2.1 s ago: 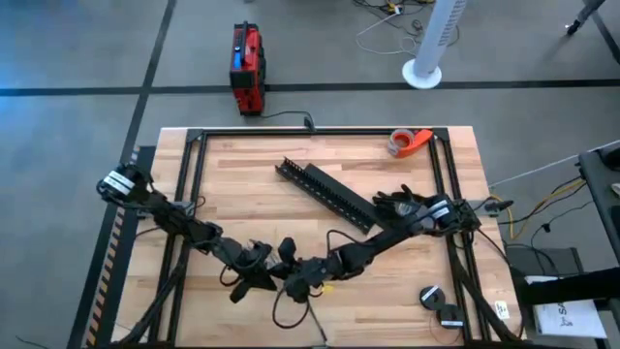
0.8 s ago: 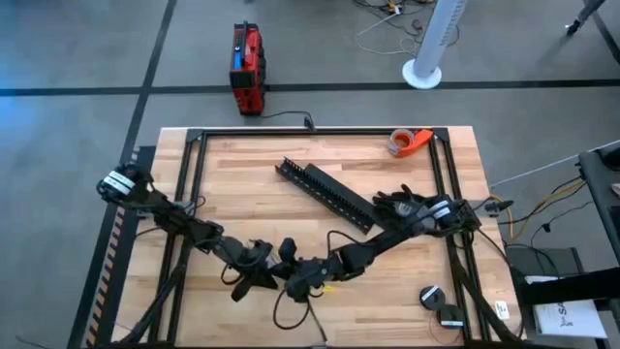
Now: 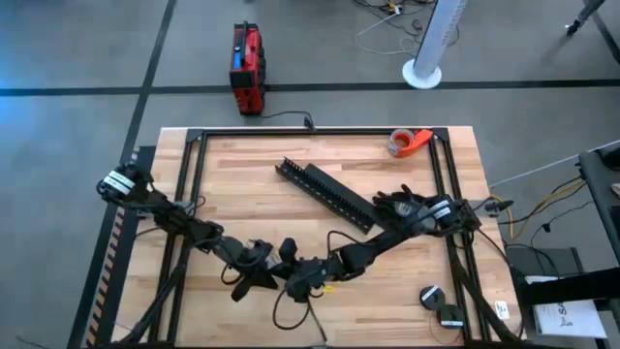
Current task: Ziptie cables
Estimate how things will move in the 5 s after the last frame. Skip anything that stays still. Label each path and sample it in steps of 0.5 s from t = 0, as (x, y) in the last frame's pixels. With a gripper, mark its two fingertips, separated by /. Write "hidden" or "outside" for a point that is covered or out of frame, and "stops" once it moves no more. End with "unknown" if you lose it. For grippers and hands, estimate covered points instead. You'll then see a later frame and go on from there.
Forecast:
black zip tie: (273, 276) (279, 282) (282, 281) (284, 279) (286, 276) (286, 273) (286, 270) (286, 269) (292, 282) (300, 301) (300, 300)
left gripper: (279, 287)/(278, 289) (279, 286)/(278, 288) (280, 283)/(279, 285) (282, 280)/(281, 282) (285, 276)/(284, 278) (285, 270)/(284, 272) (284, 263)/(283, 265) (279, 258)/(279, 266) (279, 270)/(278, 282) (289, 294)/(286, 300) (296, 299)/(292, 307)
right gripper: (267, 271)/(268, 269) (273, 275)/(274, 273) (278, 276)/(279, 274) (281, 273)/(282, 271) (282, 270)/(283, 268) (282, 268)/(283, 266) (281, 267)/(282, 265) (282, 265)/(283, 263) (294, 269)/(295, 268) (311, 278)/(313, 278) (313, 277)/(314, 277)

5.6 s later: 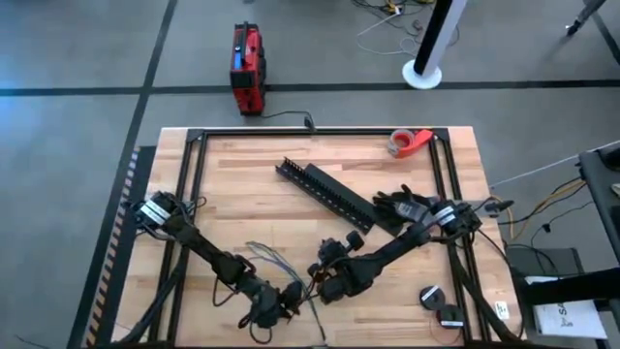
black zip tie: (301, 300) (301, 300) (303, 297) (304, 297) (307, 295) (306, 299) (306, 288) (309, 285) stops
left gripper: (303, 303)/(299, 315) (299, 302)/(295, 313) (298, 304)/(294, 311) (295, 306)/(293, 310) (294, 306)/(292, 309) (292, 310)/(285, 315) stops
right gripper: (314, 276)/(316, 276) (314, 276)/(316, 276) (321, 258)/(324, 257) (323, 248)/(326, 247) (325, 250)/(327, 249) (326, 255)/(329, 254) (325, 241)/(327, 240) (328, 241)/(331, 240) (326, 238)/(329, 237) (327, 233)/(330, 232) (319, 239)/(322, 238)

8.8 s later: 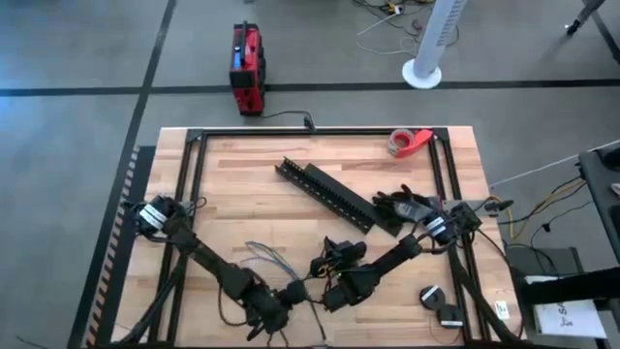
black zip tie: (310, 279) (310, 281) (310, 283) (310, 285) (310, 286) (311, 283) (307, 280) (295, 286) (291, 294) stops
left gripper: (294, 306)/(291, 310) (296, 309)/(293, 312) (298, 312)/(295, 315) (300, 315)/(297, 317) (304, 311)/(302, 314) (294, 302)/(292, 305) (292, 290)/(290, 292) (291, 292)/(289, 294) (289, 303)/(287, 305) stops
right gripper: (325, 238)/(327, 237) (324, 238)/(327, 238) (323, 239)/(326, 238) (323, 240)/(325, 239) (321, 241)/(324, 240) (322, 249)/(325, 248) (311, 257)/(314, 255) (292, 273)/(294, 271) (285, 281)/(286, 279) stops

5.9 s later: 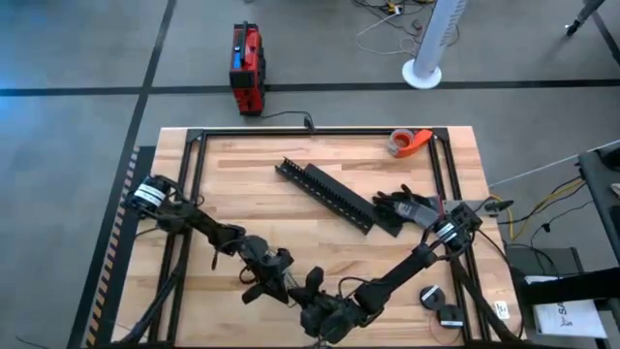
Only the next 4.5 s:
bundle of colored cables: (294, 279) (294, 279) (294, 278) (294, 276) (294, 273) (290, 267) (284, 257) stops
black zip tie: (293, 295) (292, 293) (291, 288) (289, 276) (288, 264) (283, 251) (275, 239) stops
left gripper: (290, 302)/(288, 303) (293, 293)/(288, 299) (293, 284)/(288, 293) (289, 275)/(285, 285) (285, 266)/(282, 278) (275, 257)/(273, 268) (262, 244)/(260, 252) (263, 230)/(263, 240) (271, 224)/(271, 237) (276, 226)/(276, 234)
right gripper: (288, 292)/(289, 290) (289, 291)/(290, 289) (289, 284)/(290, 282) (288, 271)/(290, 269) (287, 257)/(289, 255) (283, 244)/(285, 242) (276, 233)/(278, 231) stops

